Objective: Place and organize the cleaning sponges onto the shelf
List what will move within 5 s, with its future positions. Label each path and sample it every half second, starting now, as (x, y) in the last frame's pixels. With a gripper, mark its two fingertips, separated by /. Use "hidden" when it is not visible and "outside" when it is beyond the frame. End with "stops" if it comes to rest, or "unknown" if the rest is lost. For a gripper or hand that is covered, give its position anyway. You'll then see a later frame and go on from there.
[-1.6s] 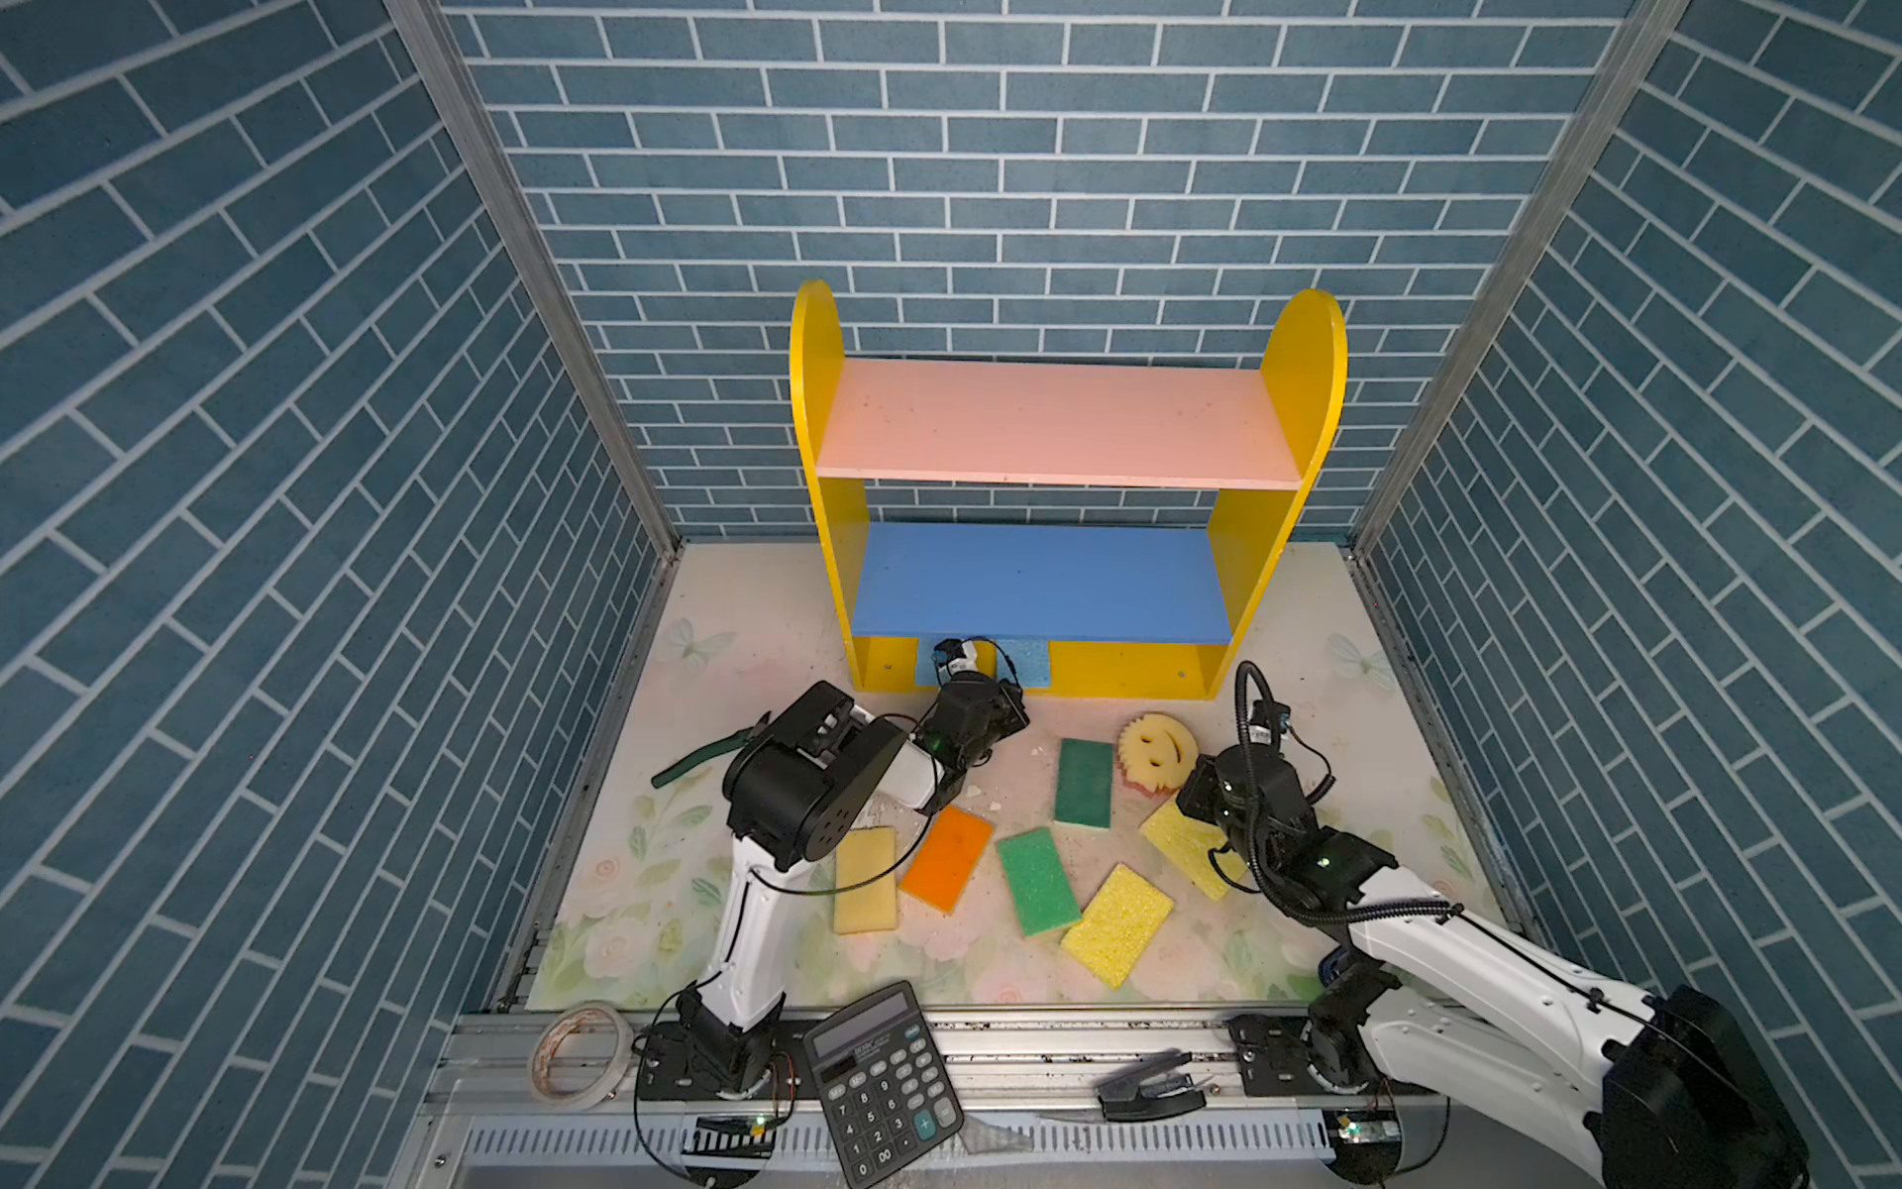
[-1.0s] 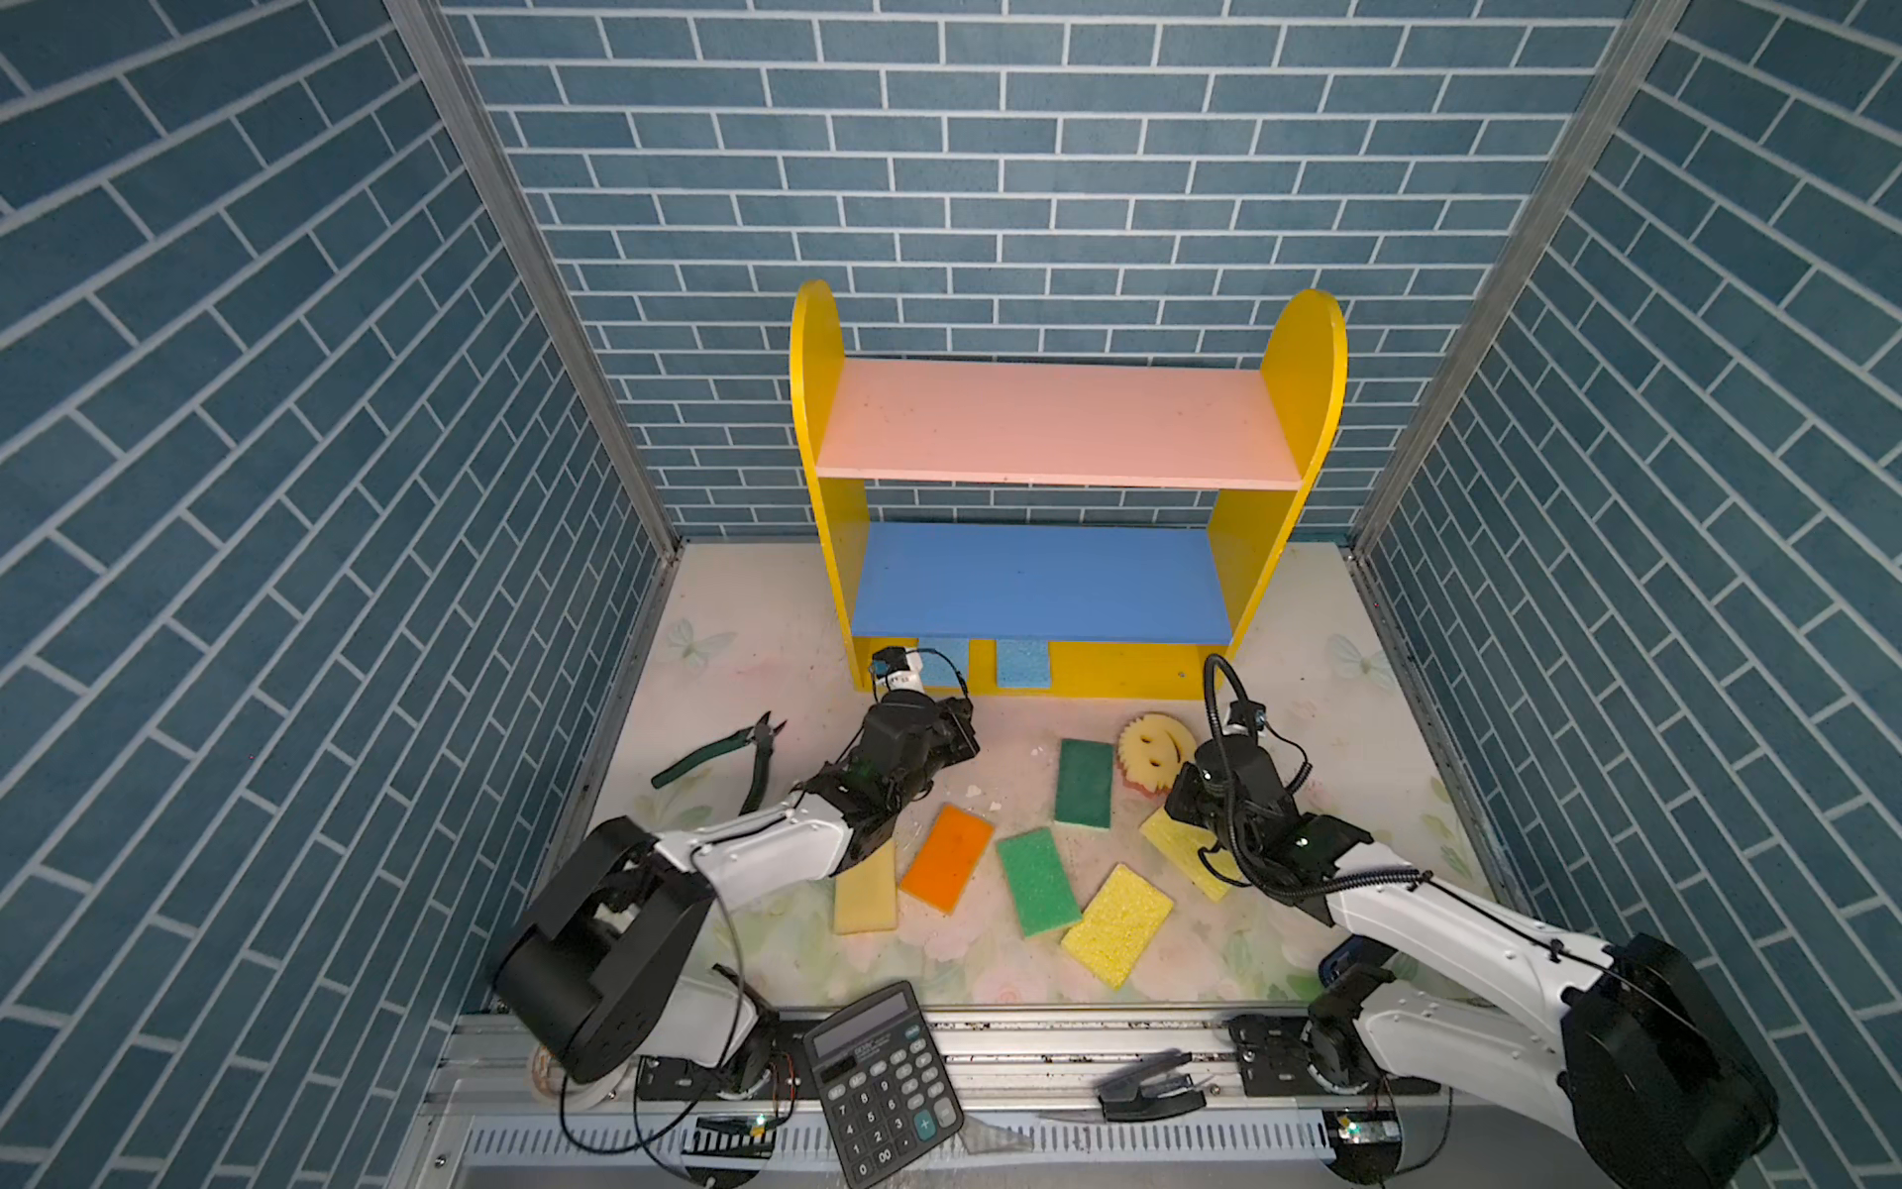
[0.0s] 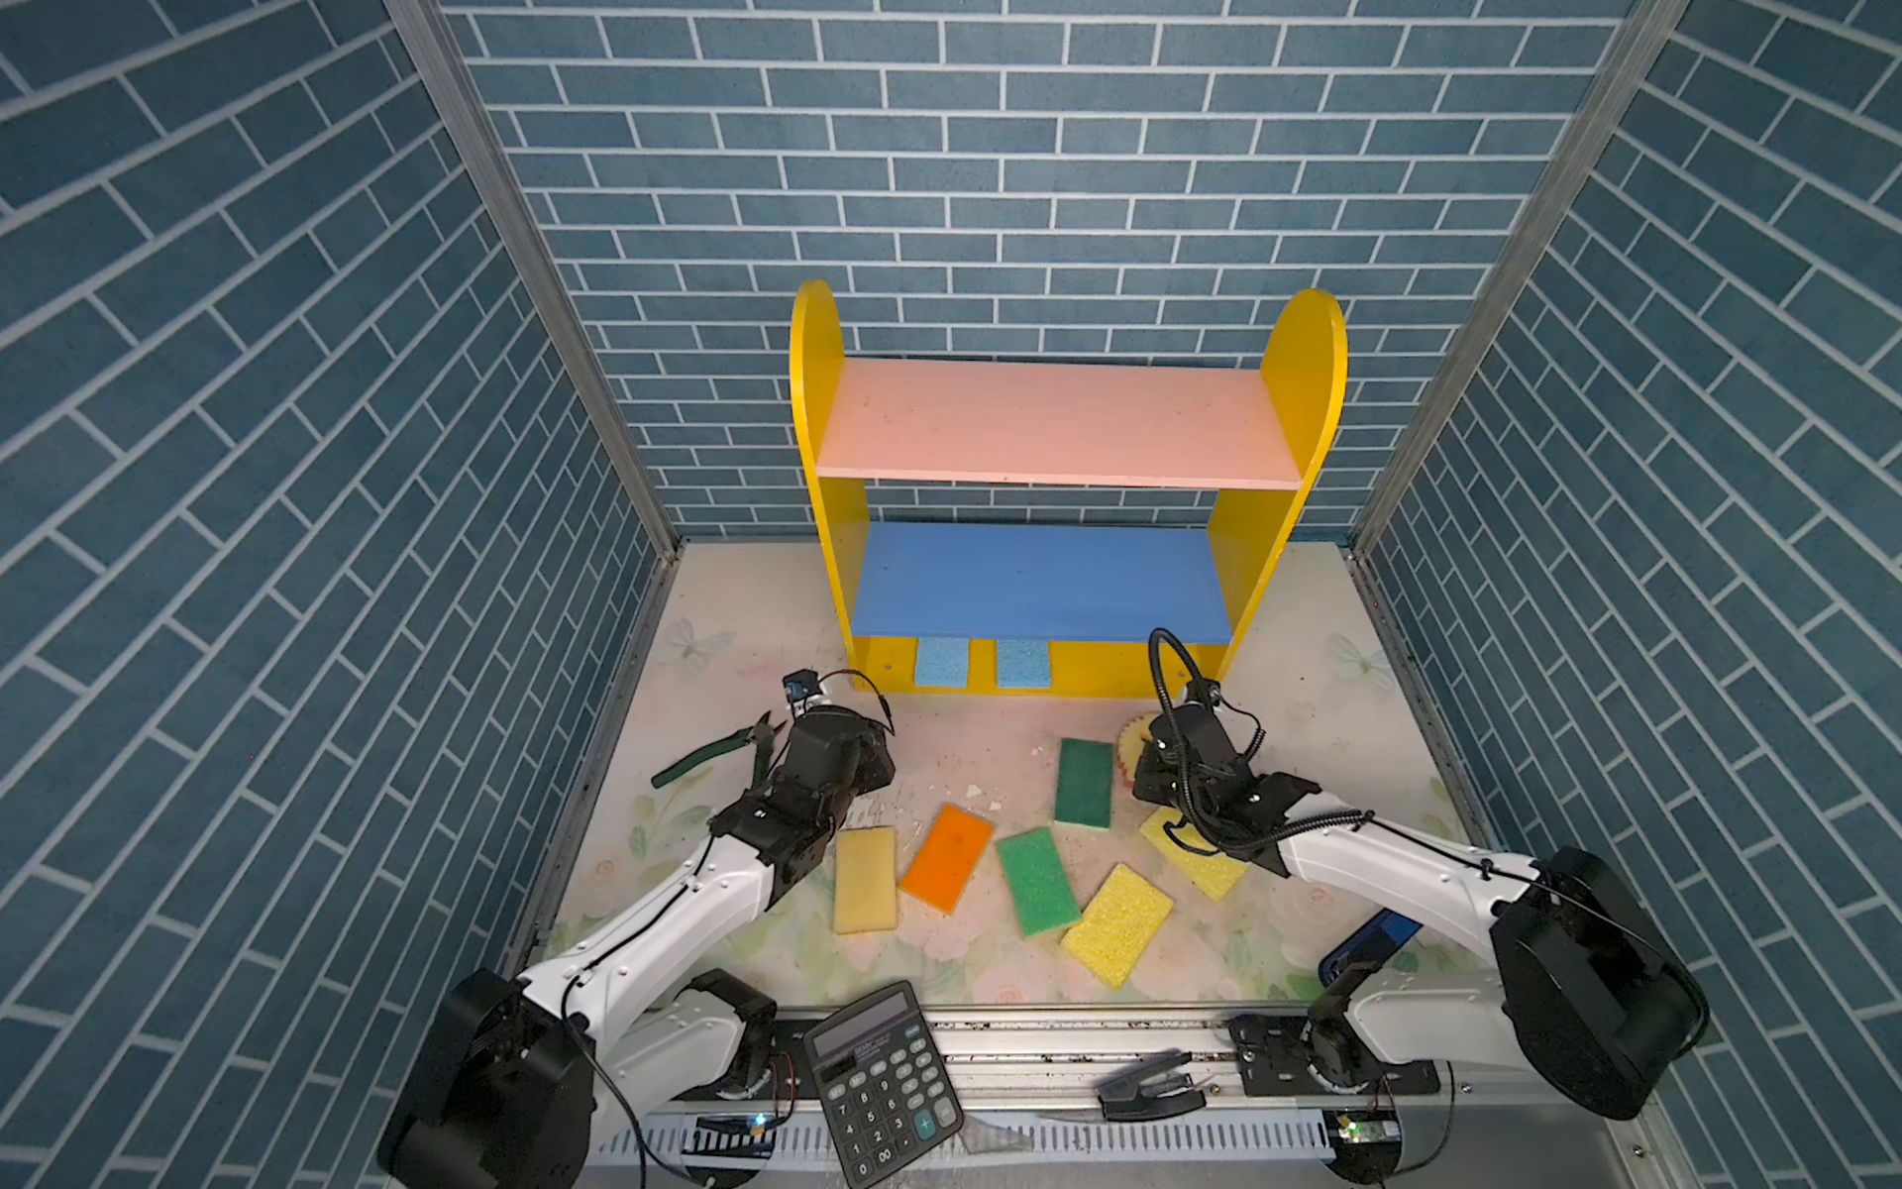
robot's left gripper: (843, 743)/(881, 729) (910, 743)/(910, 742) (955, 708)/(955, 708) (956, 685)/(957, 685) (953, 691)/(954, 690) (956, 691)/(957, 691) (960, 687)/(960, 686) (954, 700)/(954, 700) (916, 706)/(924, 702) (849, 754)/(876, 744) (848, 771)/(878, 760)
robot's right gripper: (1144, 757)/(1163, 761) (1111, 749)/(1111, 749) (1126, 746)/(1126, 746) (1126, 748)/(1126, 748) (1124, 749)/(1124, 749) (1122, 755)/(1122, 755) (1123, 757)/(1123, 757) (1123, 758)/(1123, 758) (1110, 755)/(1113, 755) (1057, 816)/(1085, 807) (1029, 877)/(1058, 865)

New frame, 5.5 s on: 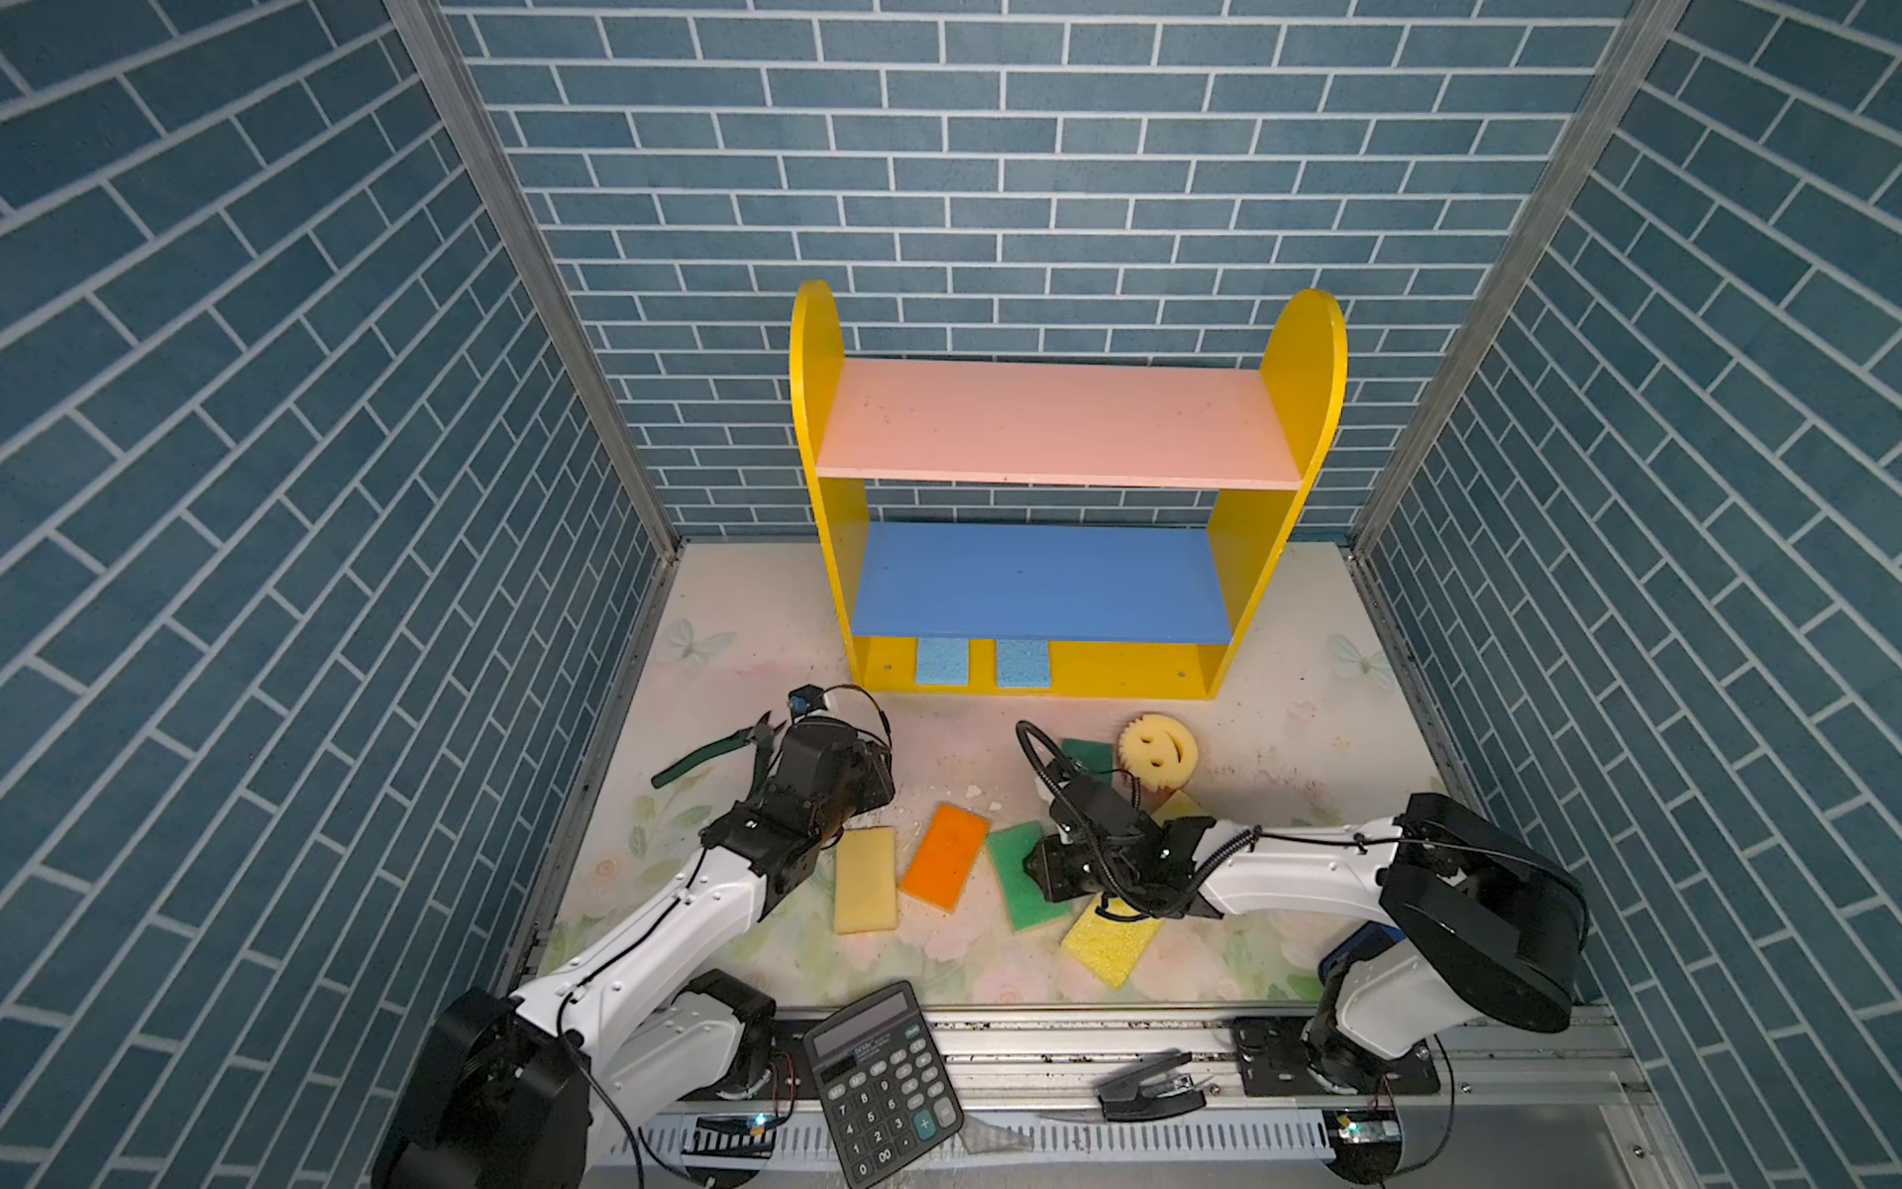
light green and yellow sponge: (1028, 874) (1034, 838) (1037, 780) (1004, 743) (996, 735) (993, 727) (995, 716) (1013, 713) (1054, 713) (1106, 711) (1121, 700)
robot's left gripper: (858, 765)/(888, 754) (869, 754)/(891, 746) (916, 742)/(944, 733) (958, 722)/(978, 710) (967, 706)/(973, 702) (974, 701)/(976, 699) (975, 688)/(977, 687) (972, 693)/(975, 691) (940, 686)/(960, 677) (914, 696)/(936, 686) (914, 698)/(936, 688)
robot's right gripper: (1027, 866)/(1041, 863) (1041, 829)/(1042, 829) (1050, 767)/(1051, 767) (1003, 727)/(1004, 727) (995, 722)/(996, 722) (979, 724)/(1009, 725) (970, 742)/(1013, 749) (999, 742)/(1000, 742) (1059, 745)/(1060, 746) (1122, 739)/(1123, 739) (1106, 711)/(1107, 711)

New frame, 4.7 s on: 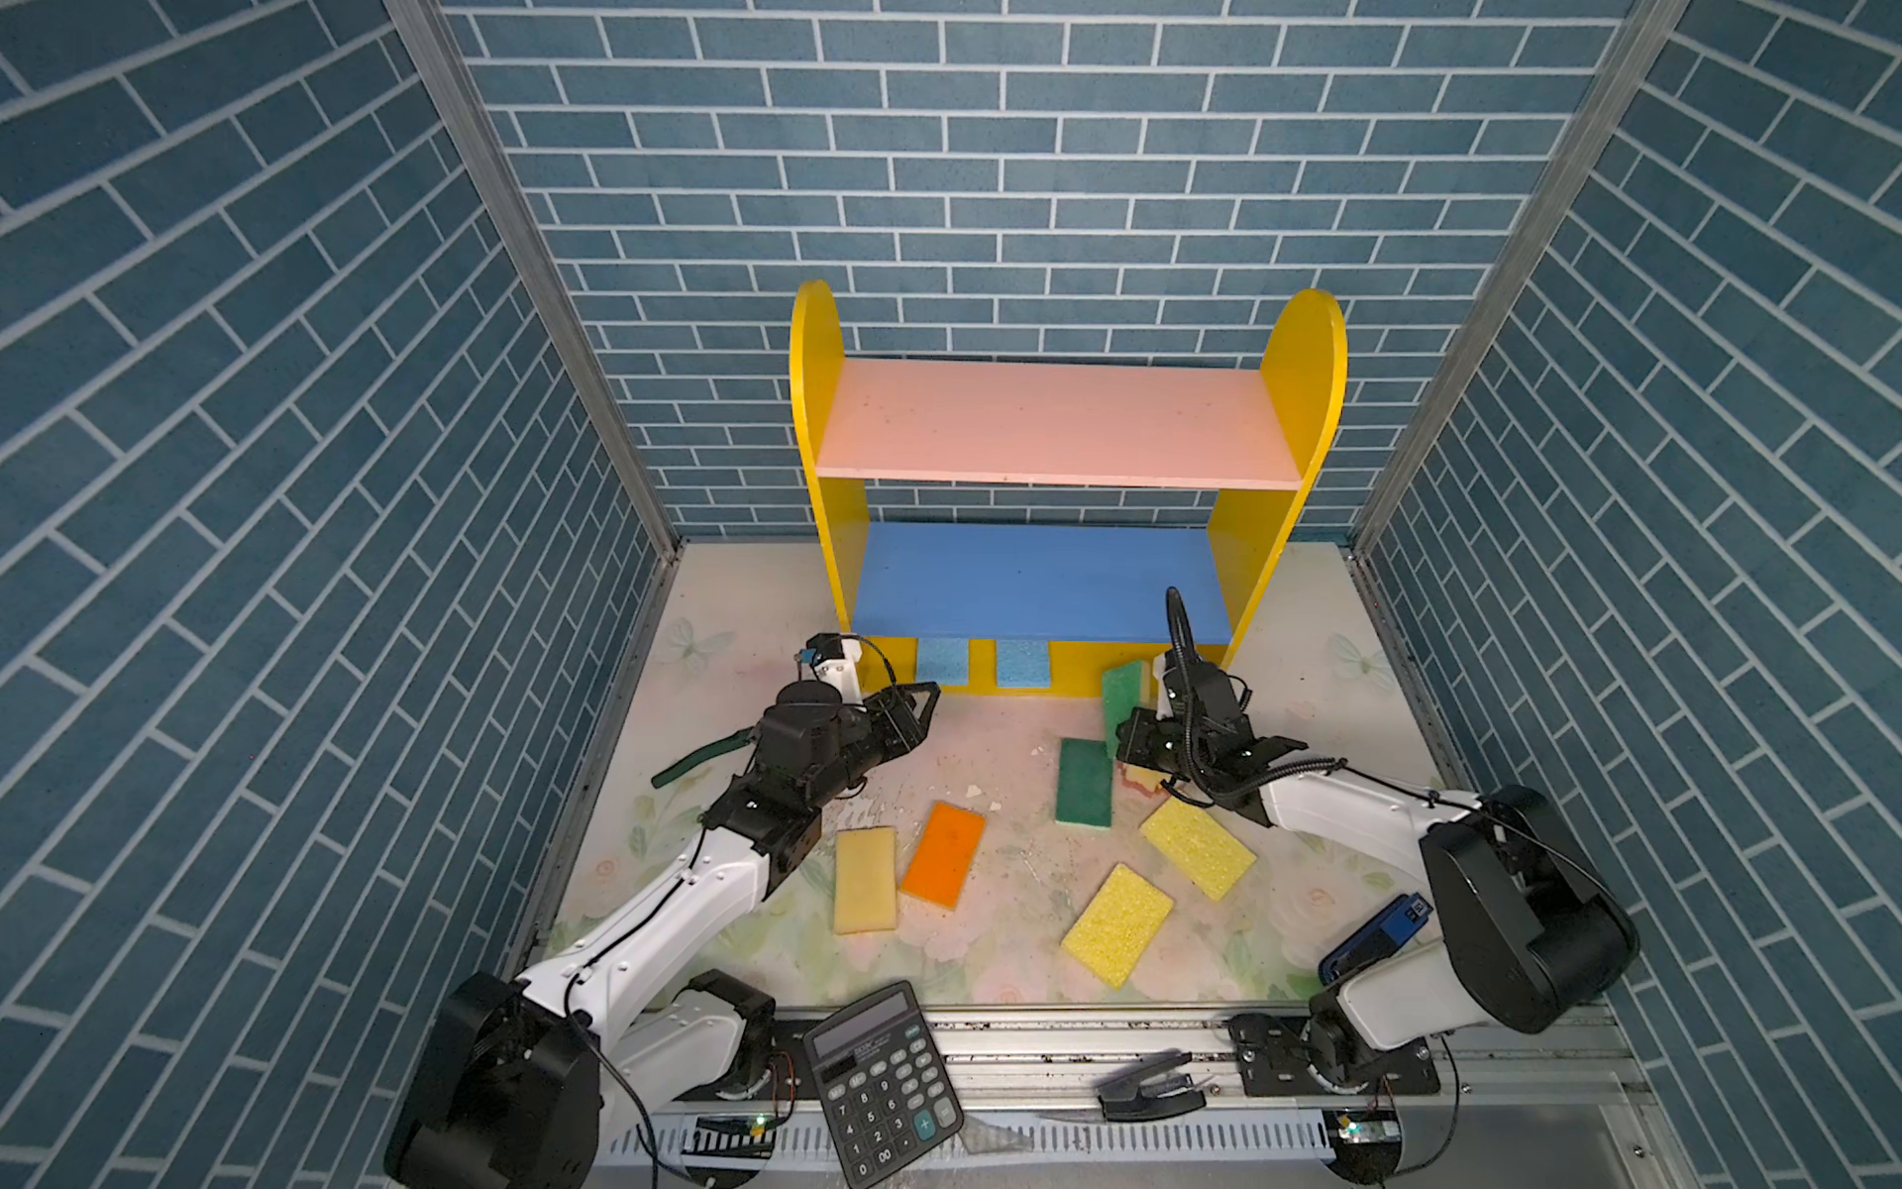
light green and yellow sponge: (1126, 710) (1117, 693) (1174, 707) (1131, 683) (1101, 678) (1079, 684) stops
round smiley sponge: (1156, 752) (1153, 755) (1195, 773) stops
robot's right gripper: (1120, 731)/(1122, 731) (1112, 709)/(1113, 709) (1162, 727)/(1164, 727) (1117, 698)/(1118, 698) (1104, 677)/(1112, 680) (1093, 666)/(1123, 677) (1117, 714)/(1145, 724) (1100, 719)/(1131, 728) (1097, 716)/(1118, 722) stops

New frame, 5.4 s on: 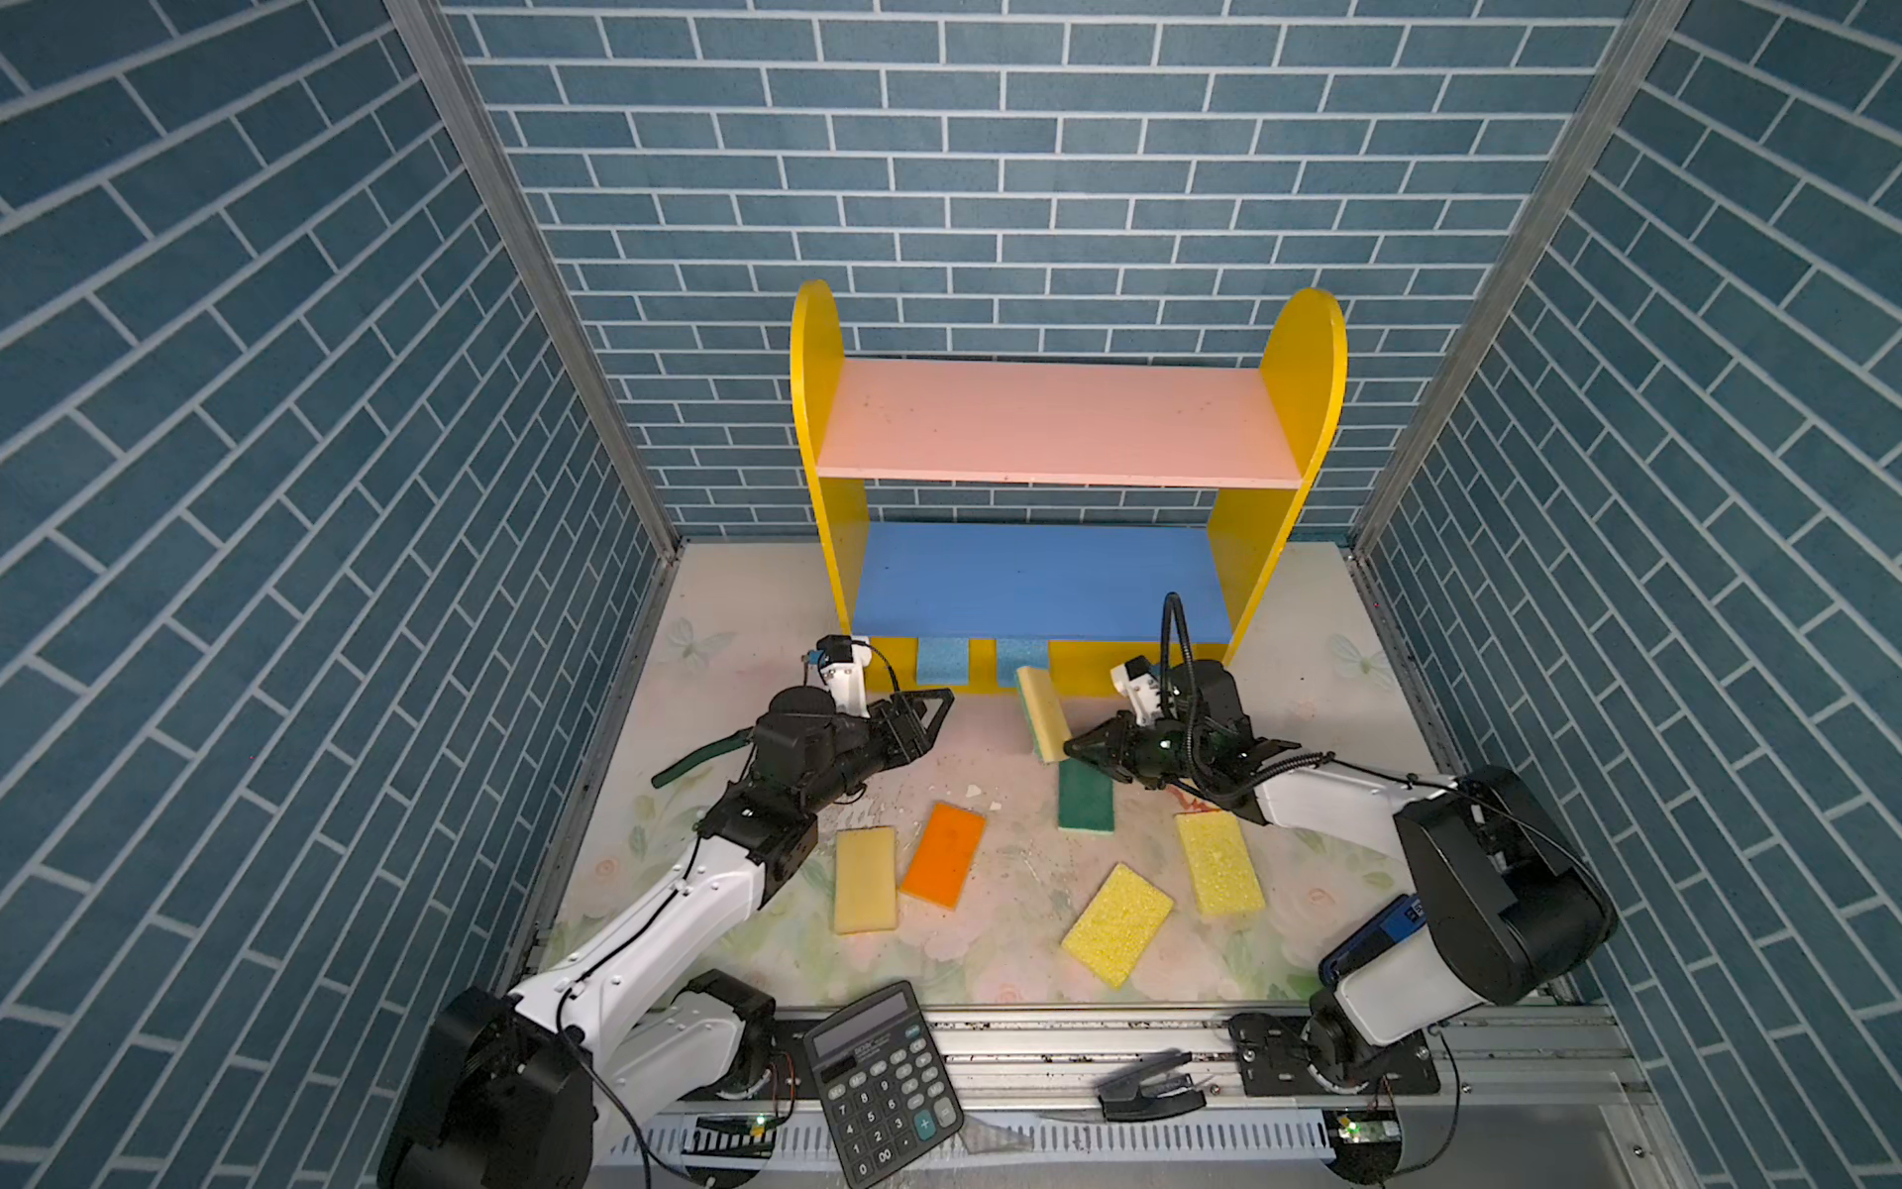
light green and yellow sponge: (1043, 713) (972, 669) (974, 644) (975, 650) (977, 674) (973, 684) (966, 687) (958, 689) (992, 687) (1079, 721) (1099, 720)
robot's left gripper: (925, 704)/(950, 695) (943, 687)/(965, 683) (943, 668)/(968, 665) (956, 635)/(979, 632) (944, 655)/(975, 649) (959, 652)/(961, 651) (950, 671)/(953, 670) (949, 669)/(952, 668) (927, 672)/(952, 654) (903, 681)/(926, 661) (901, 677)/(923, 657)
robot's right gripper: (1067, 749)/(1067, 749) (984, 711)/(984, 711) (980, 687)/(980, 687) (991, 691)/(991, 691) (1008, 707)/(1008, 707) (1000, 714)/(1058, 694) (957, 762)/(993, 711) (947, 725)/(952, 717) (1001, 688)/(1001, 687) (1091, 734)/(1092, 734) (1106, 703)/(1107, 703)

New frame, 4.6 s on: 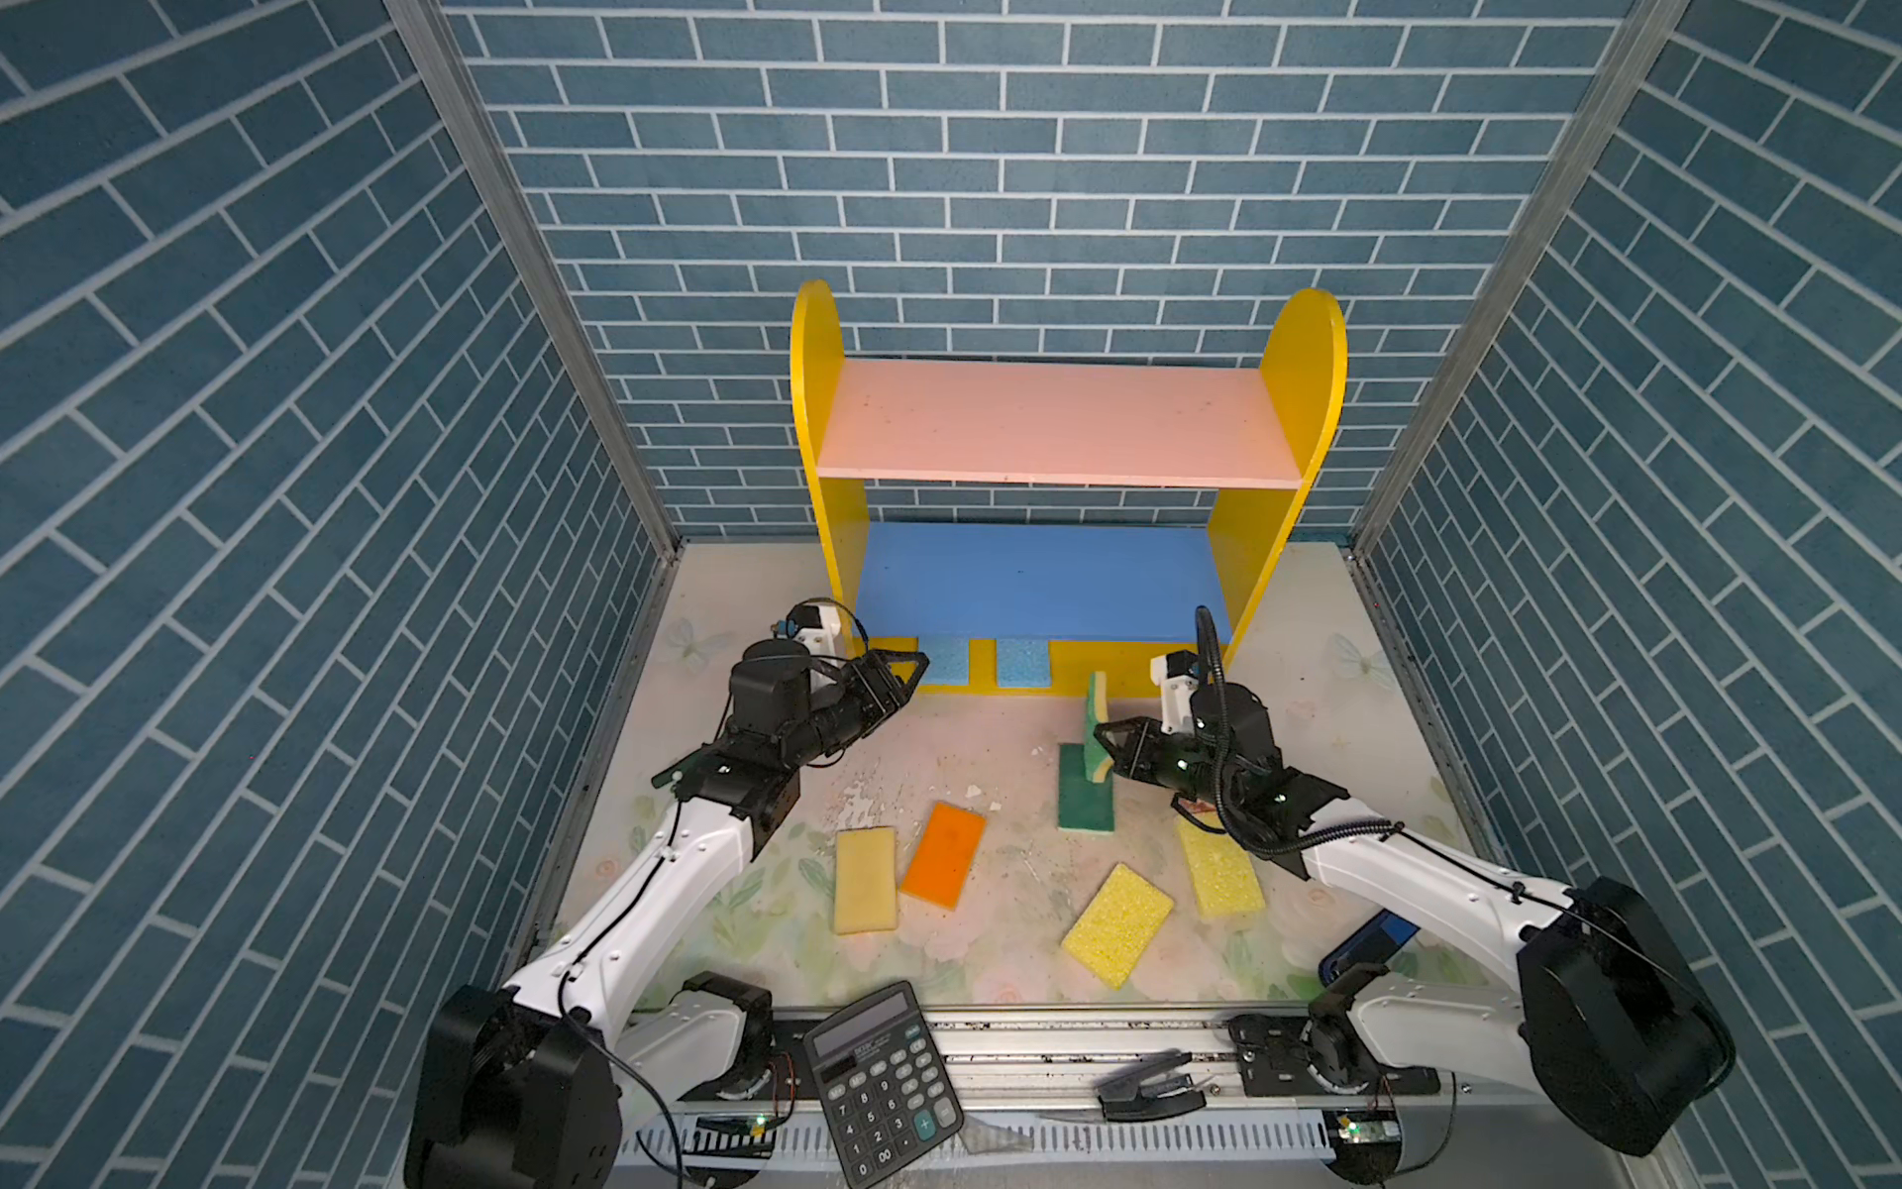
light green and yellow sponge: (1097, 728) (1100, 718) (1103, 707) (1108, 712) (1113, 716) (1112, 715) (1108, 706) stops
robot's right gripper: (1098, 731)/(1098, 731) (1100, 709)/(1100, 710) (1109, 711)/(1111, 713) (1124, 724)/(1140, 739) (1127, 731)/(1138, 741) (1124, 737)/(1141, 753) (1120, 739)/(1121, 741) (1124, 703)/(1124, 703) (1120, 713)/(1130, 715) (1140, 693)/(1143, 694) (1107, 731)/(1107, 731)

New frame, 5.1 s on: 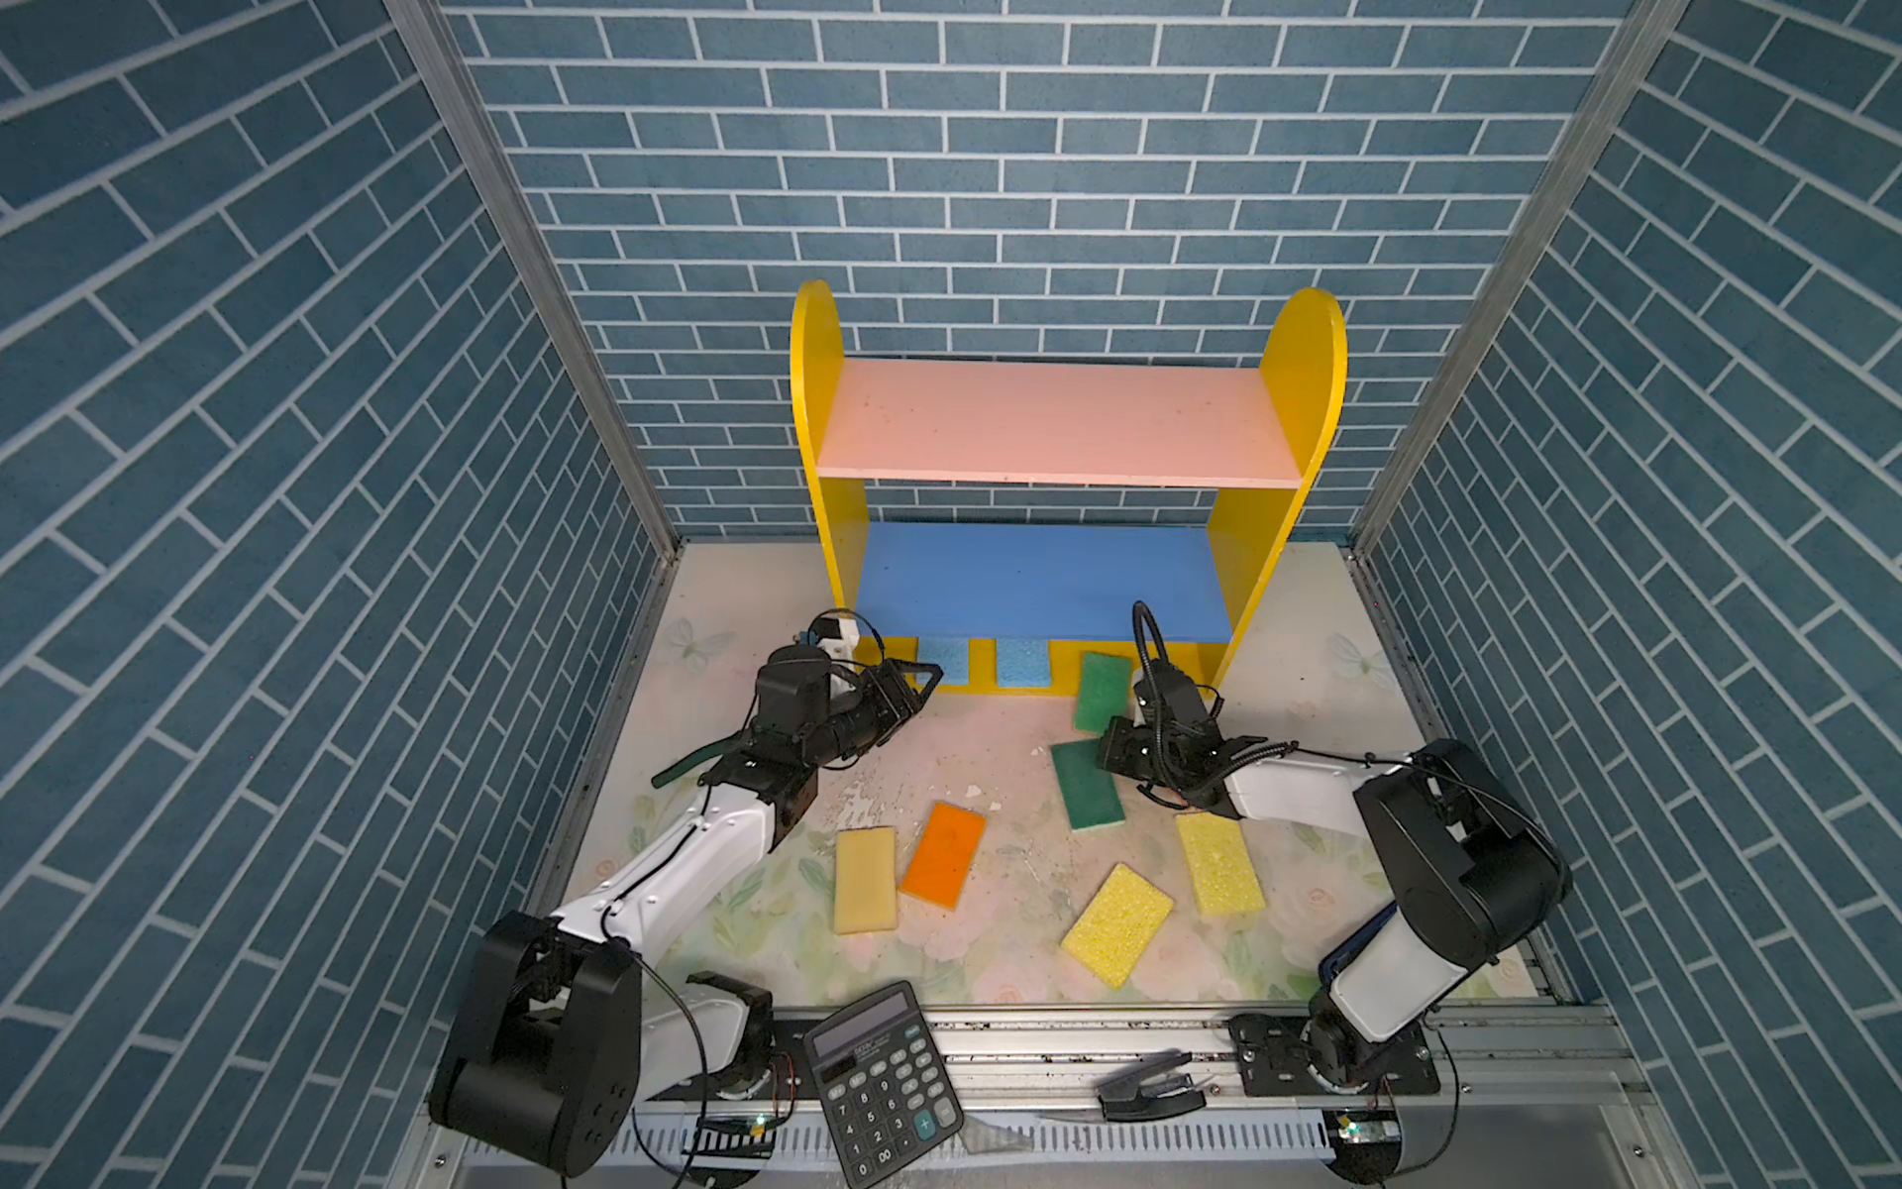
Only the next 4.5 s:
light green and yellow sponge: (1103, 693) (1103, 693) (1103, 693) (1106, 684) (1113, 666) stops
round smiley sponge: hidden (1207, 776) (1207, 776) hidden (1207, 776) (1211, 773) hidden (1242, 752) stops
robot's right gripper: (1103, 741)/(1103, 741) (1080, 758)/(1080, 758) (1077, 752)/(1077, 752) (1086, 743)/(1086, 743) (1100, 717)/(1100, 717) (1111, 713)/(1111, 713) (1116, 723)/(1116, 723) (1116, 707)/(1116, 707) stops

